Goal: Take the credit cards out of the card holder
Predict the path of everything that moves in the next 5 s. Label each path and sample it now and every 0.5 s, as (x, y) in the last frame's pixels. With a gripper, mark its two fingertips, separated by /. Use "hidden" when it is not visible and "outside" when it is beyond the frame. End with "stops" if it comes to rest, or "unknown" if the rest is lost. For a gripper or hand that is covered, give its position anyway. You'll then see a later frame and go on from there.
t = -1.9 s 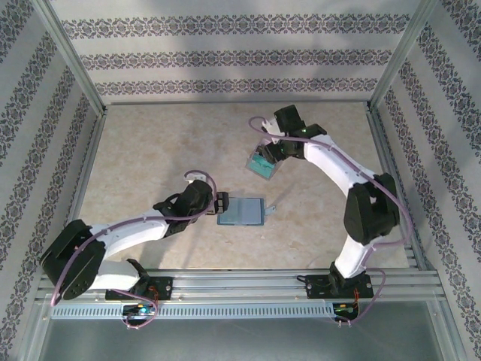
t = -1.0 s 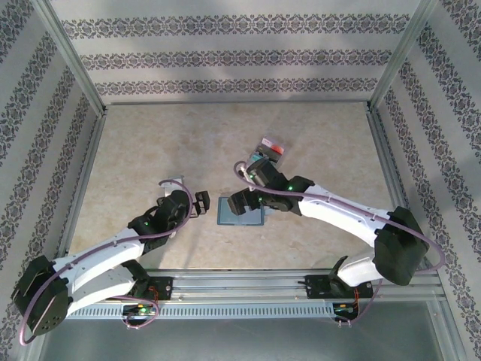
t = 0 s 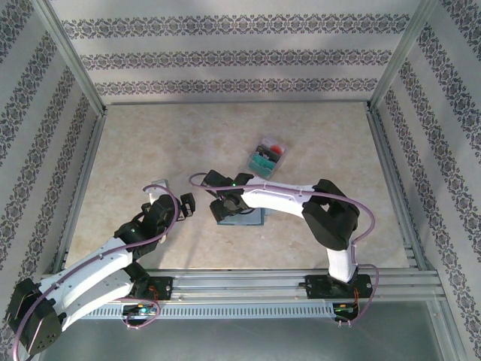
robot's left gripper: (160, 201)/(187, 196) (161, 203)/(187, 197) (161, 203)/(188, 198) (162, 203)/(188, 198) (169, 202)/(194, 199) (198, 208)/(213, 208) (221, 216)/(232, 217) (224, 209)/(232, 211) (224, 209)/(230, 210) stops
robot's right gripper: (221, 213)/(238, 205) (224, 216)/(240, 209) (228, 213)/(239, 208) (239, 209)/(251, 204) (252, 211)/(263, 207) (256, 213)/(266, 211) (260, 211)/(271, 210) (264, 199)/(275, 199) (250, 202)/(257, 203) (243, 207)/(249, 208) (240, 207)/(246, 208)

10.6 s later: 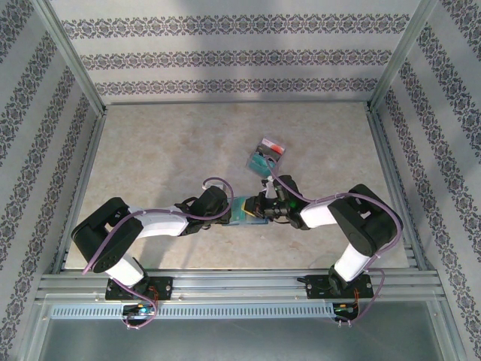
teal credit card: (238, 209) (245, 207) (250, 196) (254, 180) (258, 164) (260, 158) (260, 158) stops
robot's left gripper: (226, 211)/(228, 211) (226, 211)/(228, 211) (224, 209)/(227, 209) (212, 197)/(230, 199) (197, 190)/(223, 192) (186, 190)/(213, 191) (179, 191)/(206, 190) (178, 190)/(204, 189) (178, 190)/(204, 189) (179, 191)/(205, 190) (172, 191)/(198, 187)
robot's right gripper: (242, 207)/(243, 208) (247, 206)/(247, 206) (257, 194)/(257, 194) (265, 164)/(265, 164) (267, 156)/(267, 155) (267, 154)/(268, 154) (266, 155)/(266, 155) (264, 155)/(265, 154) (264, 161)/(265, 160) (266, 153)/(273, 147) (248, 183)/(260, 177)

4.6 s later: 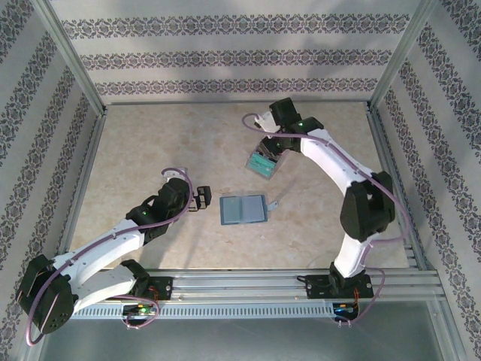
robot's left gripper: (178, 191)/(205, 190) (169, 192)/(195, 187) (164, 197)/(189, 190) (164, 198)/(189, 191) (165, 198)/(190, 191) (167, 199)/(191, 192) (171, 196)/(196, 190) (200, 200)/(219, 202) (222, 209)/(228, 210) stops
robot's right gripper: (266, 148)/(274, 142) (243, 193)/(254, 187) (229, 217)/(240, 212) (225, 217)/(238, 211) (226, 217)/(237, 212) (232, 213)/(239, 210) (247, 208)/(255, 205) (263, 207)/(270, 206) (265, 198)/(270, 198) (248, 206)/(251, 206) (242, 210)/(247, 210)

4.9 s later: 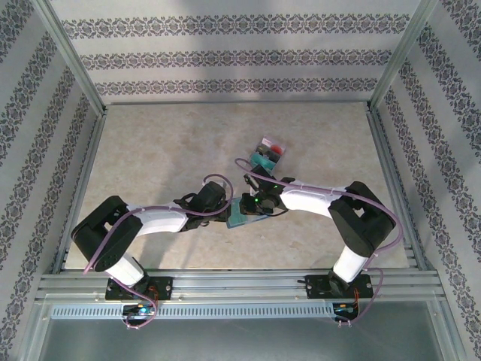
teal credit card: (238, 212) (238, 211) (238, 211) (238, 211) (238, 211) (238, 210) (239, 208) (241, 208) (243, 208) (245, 209) (247, 210)

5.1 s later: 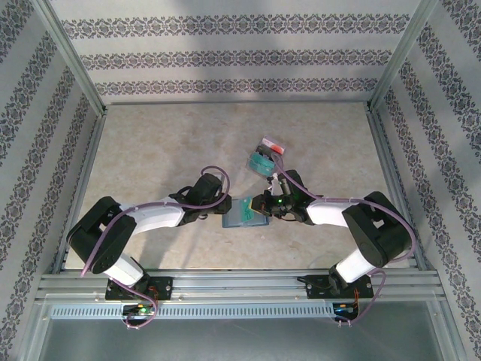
teal credit card: (248, 210) (250, 210) (253, 209) (258, 204) (263, 194) (267, 182) (266, 172) (263, 164) (260, 158) stops
robot's left gripper: (223, 202)/(229, 202) (229, 206)/(235, 207) (228, 206)/(232, 206) (222, 200)/(226, 200) (213, 192)/(229, 194) (194, 195)/(219, 198) (188, 197)/(214, 200) (181, 196)/(208, 198) (179, 196)/(206, 197) stops
robot's right gripper: (250, 206)/(250, 207) (251, 208)/(252, 208) (255, 207)/(256, 207) (259, 201)/(260, 201) (265, 190)/(265, 190) (268, 180)/(268, 180) (267, 161)/(267, 160) (264, 154)/(264, 154) (265, 156)/(265, 156) (263, 159)/(263, 159) (261, 160)/(262, 159)

